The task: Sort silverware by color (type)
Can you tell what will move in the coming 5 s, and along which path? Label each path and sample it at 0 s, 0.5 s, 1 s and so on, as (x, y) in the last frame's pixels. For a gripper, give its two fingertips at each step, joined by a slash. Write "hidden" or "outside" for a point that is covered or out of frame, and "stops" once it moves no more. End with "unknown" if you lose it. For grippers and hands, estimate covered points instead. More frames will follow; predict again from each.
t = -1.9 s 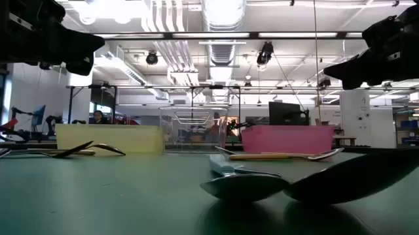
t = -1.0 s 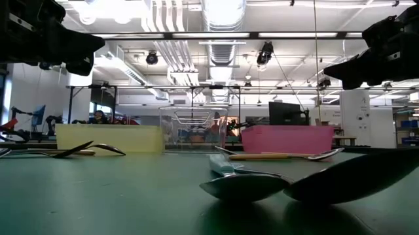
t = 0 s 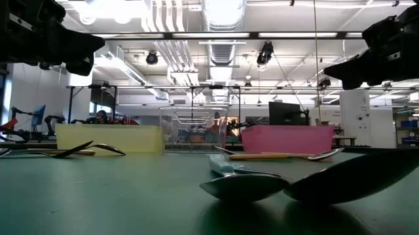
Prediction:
robot's left gripper: (103, 44)/(103, 44) (103, 44)/(103, 44) (103, 28)/(103, 28) outside outside (147, 13)/(147, 13) (145, 20)/(145, 20) stops
robot's right gripper: (324, 85)/(324, 85) (324, 85)/(324, 85) (324, 85)/(324, 85) (318, 73)/(318, 73) (309, 59)/(309, 59) (286, 53)/(286, 53) (278, 62)/(278, 62) (253, 63)/(253, 63) (254, 94)/(254, 94) (259, 131)/(259, 131) (259, 140)/(259, 140)

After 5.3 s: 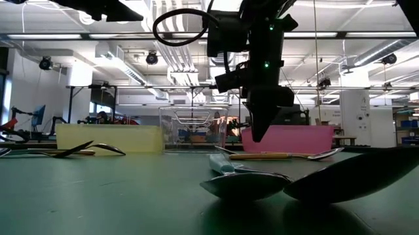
wooden-handled utensil: (264, 154) (264, 154) (264, 154) (264, 154) (264, 154) (260, 148) (241, 116) (222, 79) (238, 74) (274, 100) (277, 111)
robot's right gripper: (258, 141)/(257, 140) (259, 142)/(256, 139) (263, 149)/(261, 146) (264, 156)/(262, 152) (264, 159)/(263, 158) (258, 155)/(257, 154) (240, 120)/(239, 121) (205, 69)/(206, 70) (238, 77)/(239, 77) (269, 101)/(270, 101) (273, 111)/(274, 111)

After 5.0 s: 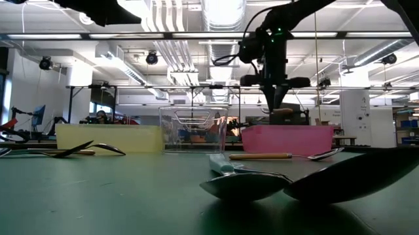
wooden-handled utensil: (277, 111) (277, 114) (277, 120) (278, 123) hidden hidden hidden hidden hidden hidden hidden
robot's right gripper: (273, 111)/(274, 111) (272, 113)/(274, 113) (274, 121)/(275, 121) (275, 126)/(276, 126) (275, 132)/(276, 132) (275, 137)/(277, 137) (275, 137)/(277, 137) (276, 138)/(277, 138) (277, 142)/(279, 142) stops

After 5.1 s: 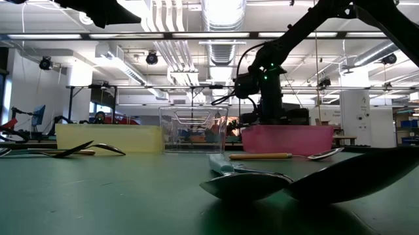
robot's left gripper: (140, 20)/(140, 20) (140, 20)/(140, 20) (140, 20)/(140, 20) (140, 20)/(140, 20) (140, 20)/(140, 20) (140, 20)/(140, 20) (139, 22)/(139, 22) (139, 22)/(139, 22) (139, 21)/(139, 21) (146, 20)/(146, 20) (121, 74)/(121, 74)
robot's right gripper: (275, 145)/(277, 144) (276, 145)/(277, 144) (278, 146)/(279, 146) (279, 149)/(281, 149) (278, 149)/(279, 149) (278, 149)/(279, 149) (275, 149)/(279, 149) (271, 146)/(281, 145) (260, 108)/(268, 109) (240, 47)/(243, 53) (254, 49)/(254, 53)

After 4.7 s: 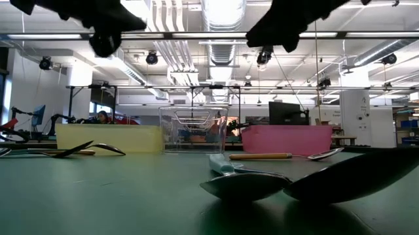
robot's left gripper: (145, 29)/(145, 29) (79, 100)/(79, 100) (12, 119)/(12, 119) (15, 119)/(15, 119) (3, 142)/(3, 142) (25, 142)/(25, 142) (29, 150)/(19, 154) (29, 156)/(20, 160) (30, 157)/(21, 160) (30, 158)/(23, 161) (36, 158)/(30, 160)
robot's right gripper: (247, 39)/(247, 45) (254, 49)/(254, 53) (246, 18)/(245, 20) (243, 16)/(243, 16) (244, 20)/(244, 20) (245, 22)/(245, 22) stops

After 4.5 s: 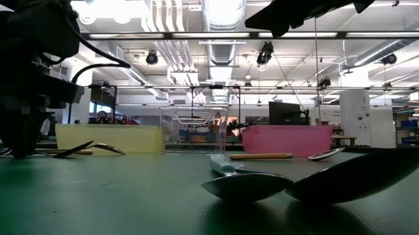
all-metal spoon: (44, 152) (46, 152) (47, 153) (48, 153) (46, 153) (57, 132) (92, 94) (124, 77) (123, 88) (121, 100) (119, 110)
robot's left gripper: (30, 158)/(23, 161) (36, 158)/(30, 160) (37, 159)/(32, 161) (37, 159)/(31, 161) (33, 160)/(33, 160) (48, 141)/(48, 141) (106, 90)/(106, 90) (136, 75)/(136, 75) (128, 87)/(128, 87) (119, 103)/(119, 103) (121, 115)/(121, 115)
robot's right gripper: (245, 25)/(245, 25) (245, 25)/(245, 25) (245, 25)/(245, 25) (245, 25)/(245, 25) (245, 25)/(245, 25) (245, 26)/(245, 26) (250, 26)/(250, 26) (259, 25)/(259, 25) (259, 25)/(259, 25) stops

